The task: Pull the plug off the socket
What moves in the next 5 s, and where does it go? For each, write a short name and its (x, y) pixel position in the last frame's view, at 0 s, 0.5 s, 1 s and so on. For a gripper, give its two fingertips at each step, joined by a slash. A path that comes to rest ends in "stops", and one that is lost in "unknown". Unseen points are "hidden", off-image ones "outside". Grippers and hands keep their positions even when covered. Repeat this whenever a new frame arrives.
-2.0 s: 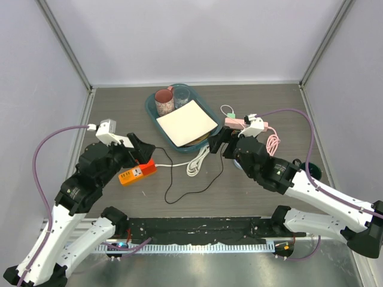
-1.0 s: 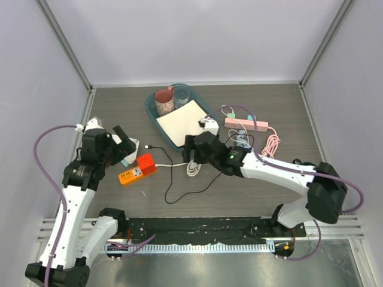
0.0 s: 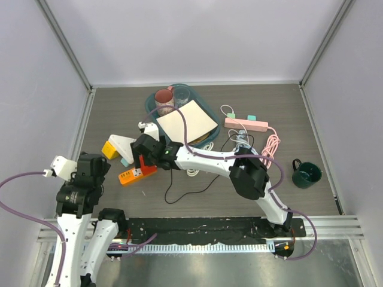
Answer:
orange power strip: (137, 173) (138, 173) (154, 176) (159, 180) stops
red cube plug: (146, 164) (147, 165) (163, 167) (169, 172) (169, 172) (169, 172) (167, 172) (168, 172) stops
robot's left gripper: (88, 187)/(100, 165) (90, 188)/(101, 165) (112, 186)/(122, 167) (143, 174)/(143, 174) (149, 177)/(149, 177) (150, 177)/(150, 177) (149, 177)/(150, 174) (148, 180)/(153, 173) (146, 176)/(147, 173) (157, 179)/(157, 179) (159, 175)/(159, 175)
robot's right gripper: (138, 162)/(157, 156) (140, 164)/(154, 160) (156, 165)/(170, 161) (163, 171)/(177, 167) (162, 171)/(176, 168) (161, 171)/(175, 168) (160, 171)/(174, 167) (161, 171)/(175, 167) stops

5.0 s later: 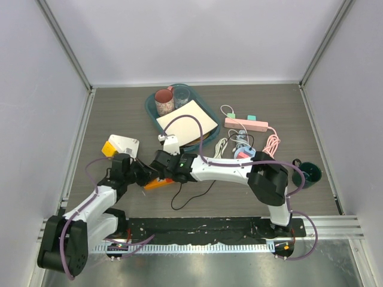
orange power strip: (161, 180) (161, 180) (162, 180) (164, 179) (165, 177) (165, 177) stops
red cube plug: (170, 173) (171, 173) (171, 172) (173, 171) (174, 170) (175, 170) (175, 169) (176, 168) (177, 169) (174, 163) (174, 160)
robot's left gripper: (159, 175)/(159, 175) (160, 175)/(160, 175) (157, 181)/(157, 181) (161, 177)/(161, 177) (162, 176)/(162, 176) (162, 174)/(162, 174) (165, 173)/(165, 173) (166, 172)/(166, 172) stops
robot's right gripper: (164, 171)/(178, 167) (164, 170)/(178, 167) (166, 170)/(180, 167) (167, 169)/(181, 166) (167, 168)/(181, 165) (168, 168)/(182, 165) (169, 167)/(183, 164) (170, 167)/(184, 164) (171, 167)/(184, 163) (169, 162)/(183, 160) (166, 155)/(181, 153)

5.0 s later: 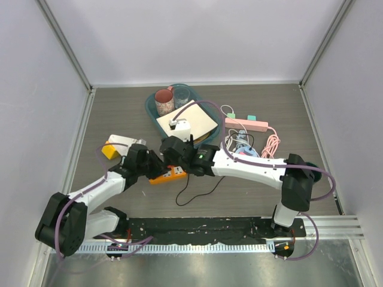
orange power strip: (167, 175) (159, 177) stops
red cube plug: (174, 160) (191, 154) (196, 182) (194, 184) (195, 186) (199, 183) stops
robot's left gripper: (166, 172)/(169, 169) (149, 169)/(164, 160) (138, 166)/(156, 158) (137, 165)/(155, 159) (137, 166)/(156, 159) (137, 166)/(156, 159) (137, 166)/(156, 159) (137, 166)/(156, 159) (138, 166)/(156, 160) (114, 159)/(131, 146) (108, 158)/(124, 143)
robot's right gripper: (168, 155)/(182, 152) (187, 146)/(201, 145) (191, 178)/(203, 176) (188, 180)/(200, 179) (190, 182)/(201, 181) (195, 175)/(209, 176) (199, 173)/(209, 173) (202, 178)/(210, 178) (199, 168)/(206, 168) (194, 151)/(206, 151) (188, 146)/(201, 145)

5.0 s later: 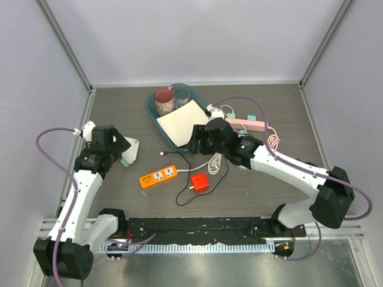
white triangular socket with teal plug: (125, 148) (125, 148) (125, 148) (125, 148) (122, 148) (113, 153) (111, 157) (123, 153) (123, 152) hidden hidden
yellow cube plug: hidden hidden hidden hidden hidden hidden (98, 142) (113, 137) (113, 134) (117, 134) (124, 136)
robot's left gripper: (108, 158)/(124, 143) (112, 161)/(128, 147) (115, 159)/(130, 147) (121, 156)/(131, 147) (124, 150)/(128, 146) (98, 151)/(104, 148) (106, 158)/(112, 159) (120, 151)/(127, 152) (123, 150)/(129, 151) (119, 151)/(124, 154) (126, 152)/(135, 158)
robot's right gripper: (188, 146)/(200, 145) (191, 148)/(203, 147) (192, 150)/(204, 149) (195, 152)/(206, 150) (197, 153)/(208, 152) (197, 154)/(211, 152) (198, 153)/(212, 152) (200, 153)/(215, 152) stops

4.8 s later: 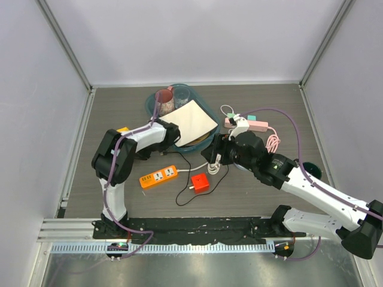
yellow cube plug: (124, 136) hidden (137, 152) (137, 152) (137, 152) (139, 152) (140, 151) (141, 150) (142, 148) (143, 145) (142, 143)
robot's left gripper: (124, 151)/(130, 156) (133, 155)/(145, 160) (130, 148)/(147, 147) (104, 172)/(118, 160) (113, 170)/(122, 160) (121, 166)/(126, 160) (122, 165)/(126, 160) (120, 168)/(130, 157) (123, 162)/(130, 153) (118, 162)/(128, 151) (116, 158)/(124, 147)
robot's right gripper: (202, 152)/(217, 150) (202, 152)/(217, 150) (200, 154)/(215, 152) (171, 145)/(189, 140) (135, 147)/(149, 135) (136, 157)/(148, 144) (136, 156)/(143, 146) (137, 156)/(145, 146) (140, 151)/(149, 144) (140, 148)/(148, 142) (138, 147)/(145, 141)

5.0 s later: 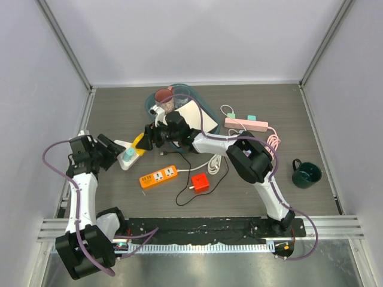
white triangular socket with teal plug: (127, 153) (127, 152) (127, 152) (128, 151) (128, 151) (130, 150) (130, 151) (130, 150) (130, 156) (121, 157) (109, 154)
yellow cube plug: (141, 143) (141, 142) (141, 143) (142, 141) (142, 141) (144, 141) (144, 141) (144, 137) (149, 120) (147, 118) (141, 132)
robot's left gripper: (116, 158)/(124, 148) (120, 153)/(124, 148) (122, 154)/(125, 148) (122, 152)/(125, 147) (122, 151)/(125, 146) (123, 151)/(126, 146) (123, 151)/(126, 146) (124, 150)/(127, 145) (123, 157)/(126, 152) (118, 158)/(121, 153) (100, 152)/(105, 147)
robot's right gripper: (137, 146)/(145, 141) (136, 146)/(142, 142) (137, 147)/(144, 143) (138, 142)/(145, 138) (137, 142)/(145, 138) (140, 141)/(148, 138) (141, 141)/(149, 137) (140, 141)/(148, 136) (150, 119)/(158, 117) (143, 117)/(152, 114) (136, 135)/(146, 132)

